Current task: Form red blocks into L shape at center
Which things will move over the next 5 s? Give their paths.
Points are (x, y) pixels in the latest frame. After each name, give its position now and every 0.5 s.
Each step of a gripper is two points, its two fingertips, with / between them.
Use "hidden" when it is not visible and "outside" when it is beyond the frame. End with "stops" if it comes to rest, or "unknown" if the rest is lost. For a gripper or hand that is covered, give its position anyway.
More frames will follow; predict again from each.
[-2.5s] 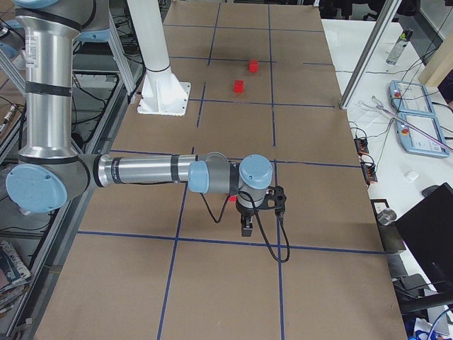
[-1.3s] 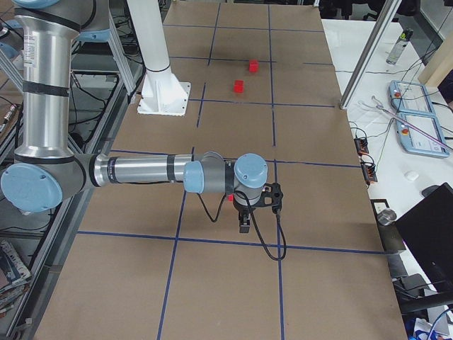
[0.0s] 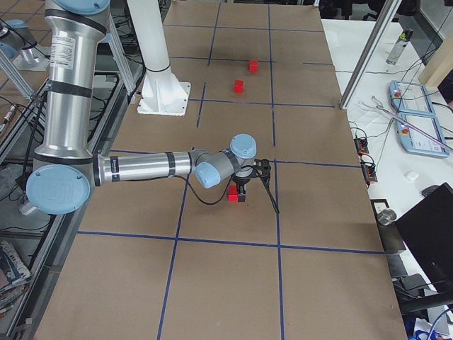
red block: (233, 194) (233, 194) (234, 195) (236, 181) (238, 166) (239, 138) (236, 117) (233, 98) stops
robot's right gripper: (239, 179)/(240, 199) (236, 178)/(236, 197) (234, 183)/(234, 201) (233, 187)/(233, 199) (236, 170)/(237, 181) (236, 131)/(236, 141) (233, 101)/(232, 109) (232, 91)/(232, 99) stops

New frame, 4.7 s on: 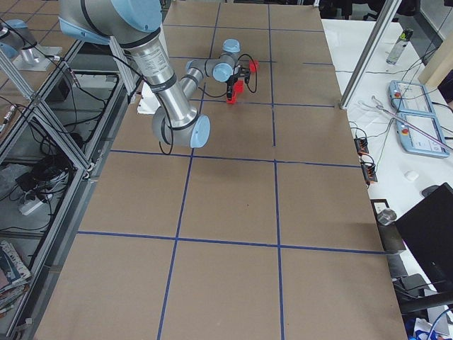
robot's left gripper: outside outside outside (258, 3)/(255, 7) (254, 27)/(252, 30) (244, 57)/(242, 63) (239, 73)/(239, 80) (238, 78)/(238, 86) (238, 81)/(238, 87) (246, 82)/(246, 88) (249, 87)/(249, 93)
robot's right gripper: (230, 93)/(229, 100) (231, 93)/(229, 101) (232, 85)/(231, 97) (239, 79)/(237, 93) (248, 89)/(246, 105) (250, 104)/(249, 121) (250, 110)/(249, 127) stops

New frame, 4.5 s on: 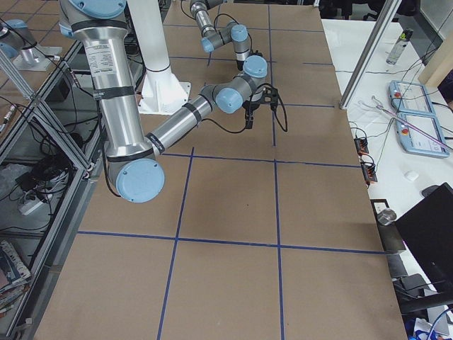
robot's left gripper: (246, 82)/(246, 88) (249, 87)/(249, 93) (243, 91)/(243, 97) (240, 92)/(240, 98) (239, 93)/(239, 99) (238, 93)/(238, 99) (238, 93)/(238, 99) (237, 92)/(237, 100) (239, 88)/(239, 97) (253, 69)/(254, 77) (259, 52)/(261, 60)

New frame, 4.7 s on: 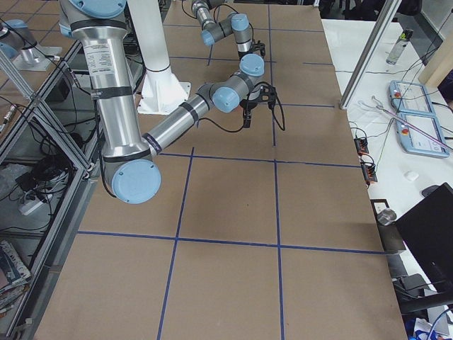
robot's left gripper: (258, 61)/(259, 69) (257, 52)/(259, 59) (254, 54)/(257, 62) (255, 58)/(258, 65) (256, 59)/(258, 66) (254, 60)/(256, 68) (251, 62)/(252, 68) (252, 62)/(255, 67) (242, 69)/(249, 72) (234, 79)/(243, 80) (234, 83)/(243, 82)

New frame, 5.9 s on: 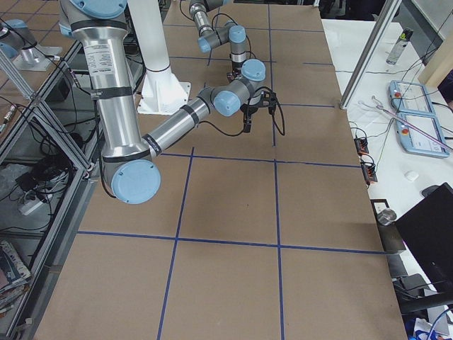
robot's left gripper: (235, 88)/(244, 87) (235, 90)/(244, 89) (234, 91)/(243, 90) (233, 91)/(242, 90) (230, 90)/(244, 88) (230, 85)/(245, 85) (236, 65)/(250, 68) (244, 43)/(253, 48) (249, 20)/(252, 27) (255, 0)/(253, 6) outside
robot's right gripper: (247, 114)/(246, 131) (247, 114)/(246, 131) (247, 114)/(246, 131) (247, 114)/(246, 131) (247, 114)/(246, 131) (247, 114)/(246, 131) (253, 120)/(251, 137) (262, 141)/(258, 160) (259, 169)/(257, 190) (249, 190)/(247, 214) (244, 196)/(243, 219)

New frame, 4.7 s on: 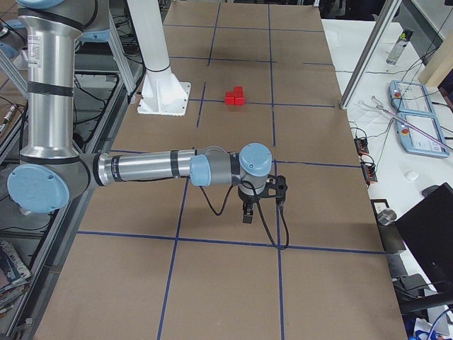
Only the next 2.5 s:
robot's right gripper: (248, 194)/(246, 218) (242, 194)/(241, 218) (235, 199)/(234, 223) stops

